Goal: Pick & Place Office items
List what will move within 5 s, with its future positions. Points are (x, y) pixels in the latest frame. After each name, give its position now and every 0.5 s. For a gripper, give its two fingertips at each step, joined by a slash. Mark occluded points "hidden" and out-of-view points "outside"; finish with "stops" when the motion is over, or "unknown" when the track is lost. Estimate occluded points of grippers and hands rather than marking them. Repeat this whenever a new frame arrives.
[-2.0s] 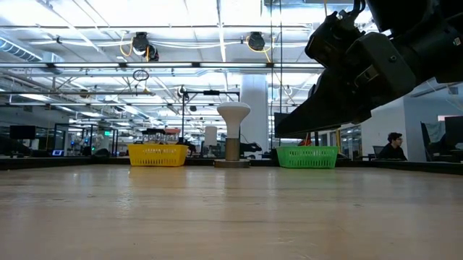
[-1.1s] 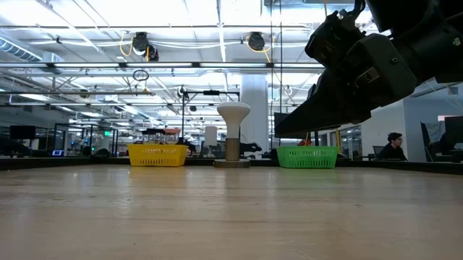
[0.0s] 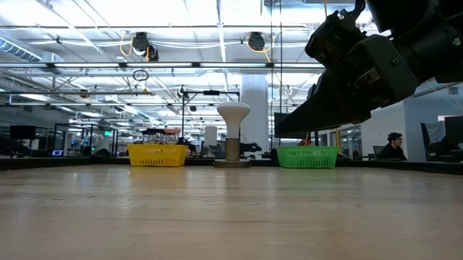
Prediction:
light green sticky note pad: hidden hidden hidden (55, 147) (178, 149) (276, 150) (278, 149) (286, 146) (296, 128) (308, 132) (315, 147)
robot's left gripper: outside outside outside (111, 115)/(94, 115) (259, 130)/(262, 128) (278, 138)/(286, 140) (277, 137)/(284, 140) (278, 134)/(295, 142) (234, 124)/(243, 128) (205, 117)/(207, 116) (205, 117)/(207, 116)
robot's right gripper: (278, 130)/(277, 131) (278, 130)/(277, 131) (278, 130)/(277, 130) (279, 123)/(278, 124) (290, 116)/(291, 120) (283, 131)/(291, 142) (280, 135)/(284, 140) (281, 137)/(282, 138) (300, 118)/(301, 118) (306, 117)/(307, 117) (315, 136)/(315, 136)

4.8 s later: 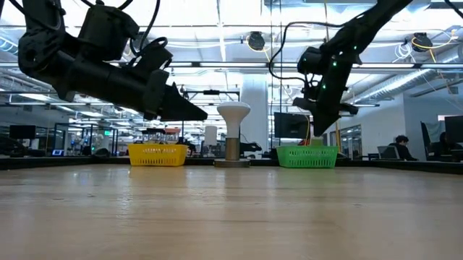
light green sticky note pad: (316, 143) (313, 152) hidden hidden hidden hidden hidden hidden hidden hidden hidden
robot's left gripper: (205, 117)/(207, 116) (205, 117)/(207, 116) (205, 117)/(207, 116) (185, 109)/(186, 109) (152, 88)/(152, 88) (150, 69)/(150, 69) (145, 63)/(145, 63) (136, 66)/(136, 65) (122, 73)/(122, 73) stops
robot's right gripper: (315, 133)/(315, 133) (312, 143)/(313, 143) (314, 147)/(315, 147) (306, 121)/(312, 122) (293, 96)/(293, 96) (307, 76)/(307, 76) (329, 86)/(329, 86) (334, 84)/(334, 84) (349, 92)/(349, 92) (349, 101)/(349, 101) (348, 112)/(348, 112)

